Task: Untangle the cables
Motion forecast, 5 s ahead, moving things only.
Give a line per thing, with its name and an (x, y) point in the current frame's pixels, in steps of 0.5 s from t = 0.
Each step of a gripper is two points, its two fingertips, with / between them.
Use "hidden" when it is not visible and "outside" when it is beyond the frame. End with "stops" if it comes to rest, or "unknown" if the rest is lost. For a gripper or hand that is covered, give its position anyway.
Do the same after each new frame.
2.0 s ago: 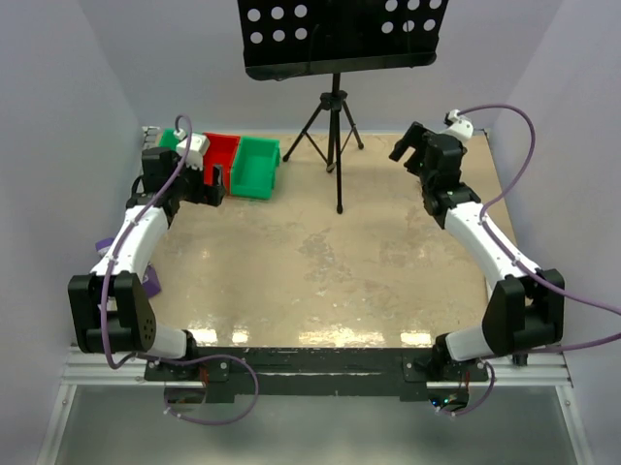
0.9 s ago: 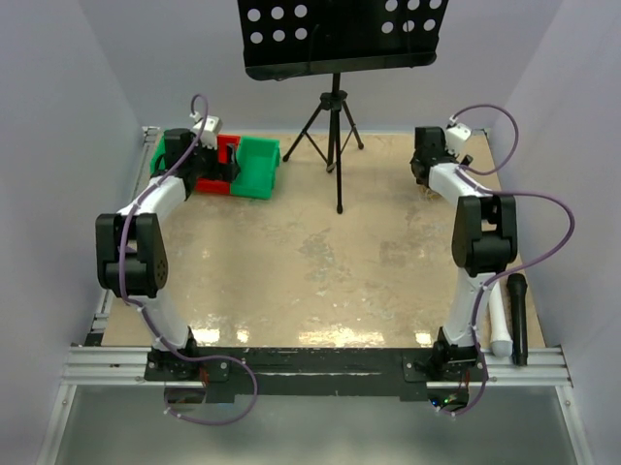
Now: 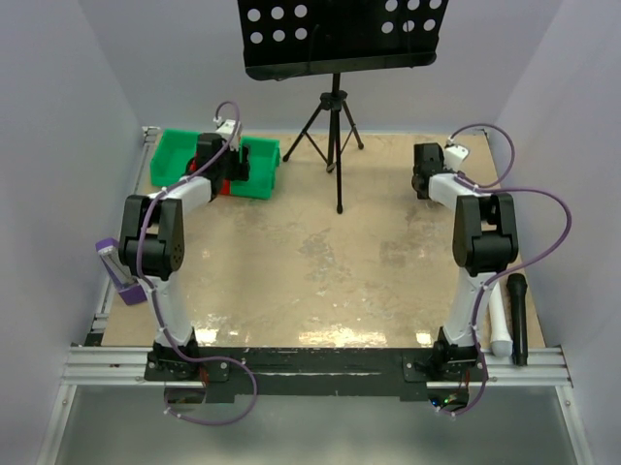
green and red three-bin tray: (215, 164) (215, 165) (215, 166) (215, 166) (215, 169) (210, 187) (218, 206) (231, 209) (238, 215) (251, 218) (263, 222)
tangle of yellow, white and blue cables: hidden hidden hidden hidden hidden (351, 238) (362, 260) (353, 259) (352, 266) (345, 289) (330, 308)
thin blue cable: hidden hidden hidden hidden hidden (347, 238) (366, 258) (358, 259) (356, 267) (347, 289) (333, 307)
robot's left gripper: (227, 163)/(248, 167) (224, 179)/(239, 181) (228, 176)/(232, 176) (221, 161)/(247, 166) (231, 167)/(238, 169) (228, 184)/(235, 185) (236, 210)/(243, 212) (248, 213)/(255, 216) (258, 222)/(265, 224) (265, 224)/(272, 226) (279, 232)/(295, 236)
robot's right gripper: (431, 187)/(447, 196) (428, 189)/(431, 191) (422, 176)/(444, 189) (423, 187)/(442, 197) (425, 199)/(431, 202) (370, 229)/(375, 230) (324, 295)/(333, 295) (328, 249)/(354, 255) (348, 242)/(371, 247) (331, 286)/(346, 288) (310, 283)/(337, 286)

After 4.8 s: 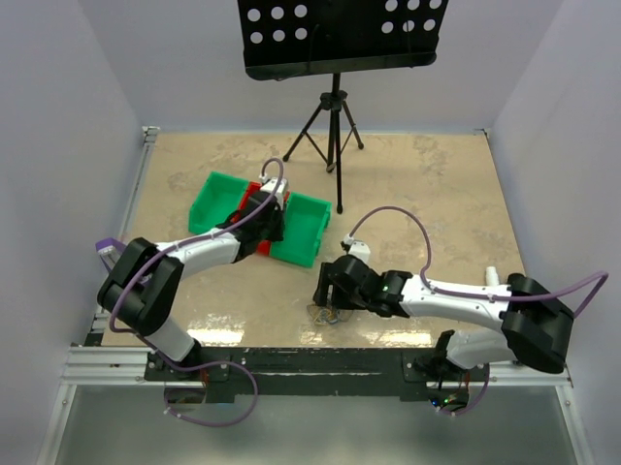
green and red three-bin tray: (259, 219) (268, 225) (270, 226) (290, 232) (313, 232) stops
robot's left gripper: (277, 226)/(284, 228) (279, 235)/(306, 241) (248, 201)/(276, 211) (243, 203)/(269, 219) (249, 210)/(273, 229) (270, 232)/(286, 255) (304, 285)/(301, 316) (302, 302)/(290, 333) (307, 313)/(294, 336) (310, 315)/(296, 337) (308, 330)/(300, 341)
robot's right gripper: (315, 297)/(340, 299) (329, 246)/(355, 251) (327, 240)/(338, 241) (354, 236)/(361, 237) (376, 229)/(385, 230) (369, 219)/(394, 224) (343, 288)/(363, 290) (346, 303)/(358, 304) (345, 301)/(355, 302) (346, 297)/(358, 299) (349, 291)/(355, 293)

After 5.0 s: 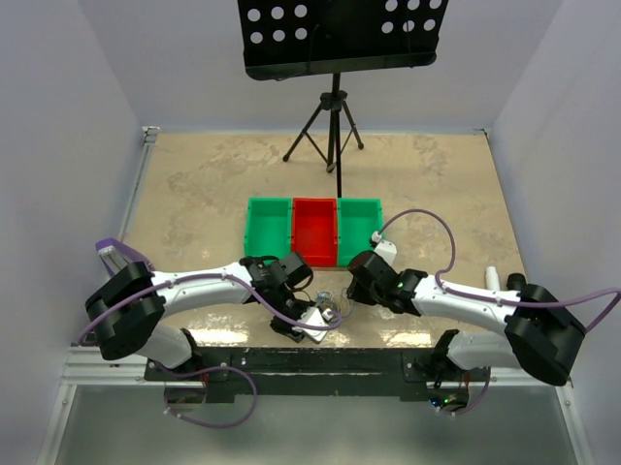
tangle of yellow, white and blue cables: (330, 306) (331, 304) (332, 291) (318, 277) (312, 255) (294, 270) (281, 286) stops
thin blue cable: (333, 305) (333, 304) (335, 293) (330, 281) (333, 252) (310, 270) (292, 292) stops
robot's left gripper: (308, 330)/(299, 342) (314, 330)/(310, 336) (305, 307)/(305, 308) (279, 271)/(279, 271) (263, 260)/(263, 261) (241, 279)/(241, 279) (244, 281)/(244, 281) (244, 284)/(244, 284) (244, 285)/(244, 285) (241, 288)/(241, 289) (240, 288)/(240, 288)
robot's right gripper: (349, 291)/(355, 293) (349, 291)/(350, 291) (353, 290)/(353, 290) (364, 279)/(364, 279) (391, 237)/(391, 237) (450, 208)/(450, 208) (347, 275)/(369, 277) (304, 297)/(321, 291) (301, 291)/(304, 289) (299, 291)/(310, 286) (292, 298)/(306, 289)

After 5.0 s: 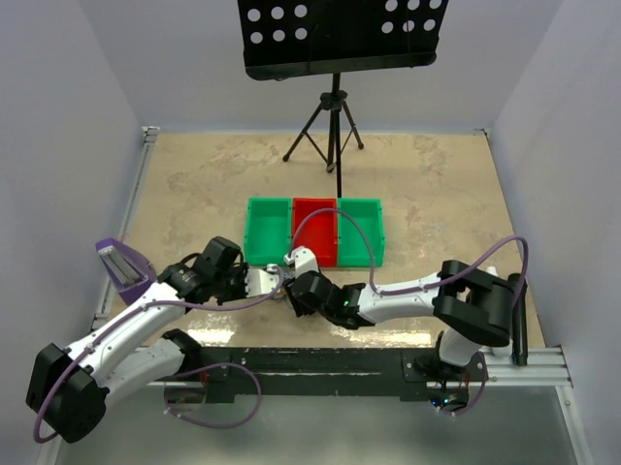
tangle of yellow, white and blue cables: (280, 286) (280, 286) (280, 286) (280, 286) (279, 287) (282, 285) (286, 279) (289, 270) (290, 264) (302, 267) (292, 294)
thin blue cable: (289, 291) (289, 291) (289, 291) (289, 291) (287, 291) (288, 293) (291, 281) (314, 263) (363, 241) (398, 234) (378, 264)
robot's left gripper: (240, 288)/(240, 288) (236, 288)/(236, 289) (235, 290)/(235, 290) (235, 290)/(235, 290) (233, 292)/(233, 293) (239, 289)/(239, 289) (242, 272)/(243, 272) (237, 262)/(237, 262) (215, 283)/(215, 283) (204, 295)/(204, 296) (218, 276)/(218, 276)
robot's right gripper: (292, 298)/(306, 289) (293, 290)/(310, 281) (295, 292)/(304, 287) (287, 291)/(304, 279) (284, 291)/(296, 281) (292, 296)/(292, 296) (319, 275)/(319, 275) (379, 234)/(379, 234) (440, 213)/(440, 213) (492, 191)/(492, 191) (486, 192)/(486, 192)

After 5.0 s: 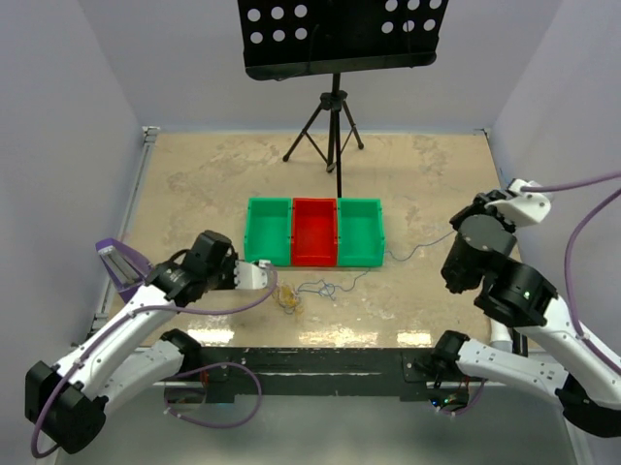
thin blue cable: (376, 266) (358, 288) (343, 307) (336, 310) (333, 311) (331, 298) (367, 257) (431, 190) (385, 171) (365, 172) (355, 172)
robot's left gripper: (221, 269)/(221, 269) (232, 270)/(232, 270) (230, 276)/(230, 276) (230, 276)/(230, 276) (230, 277)/(230, 277) (229, 280)/(229, 280) (213, 289)/(213, 290) (210, 290)/(210, 291) (242, 264)/(242, 264) stops
robot's right gripper: (482, 193)/(482, 193) (396, 230)/(396, 230) (367, 273)/(381, 278) (359, 293)/(373, 299) (362, 297)/(364, 298) (367, 273)/(367, 273) (419, 220)/(419, 220) (458, 179)/(458, 179) (404, 154)/(405, 154) (379, 160)/(379, 160) (376, 161)/(376, 161)

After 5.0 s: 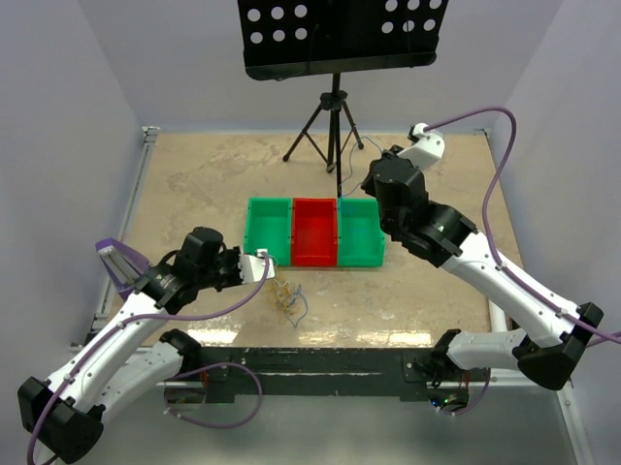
thin blue cable: (354, 172) (363, 199) (360, 222) (359, 235) stops
robot's left gripper: (243, 266)/(243, 267) (242, 266)/(242, 267) (242, 266)/(242, 266) (241, 266)/(241, 267) (242, 266)/(242, 267) (242, 267)/(242, 267) (244, 268)/(244, 269) (245, 270)/(245, 271) (237, 281)/(237, 281) (237, 281)/(237, 281) (240, 263)/(240, 263)
robot's right gripper: (376, 162)/(376, 162) (380, 179)/(380, 179) (380, 192)/(380, 192) (381, 203)/(381, 203) (371, 217)/(371, 218) (357, 221)/(369, 224) (355, 205)/(371, 210) (304, 292)/(318, 288) (293, 307)/(307, 301) (297, 300)/(305, 297) (309, 288)/(309, 288)

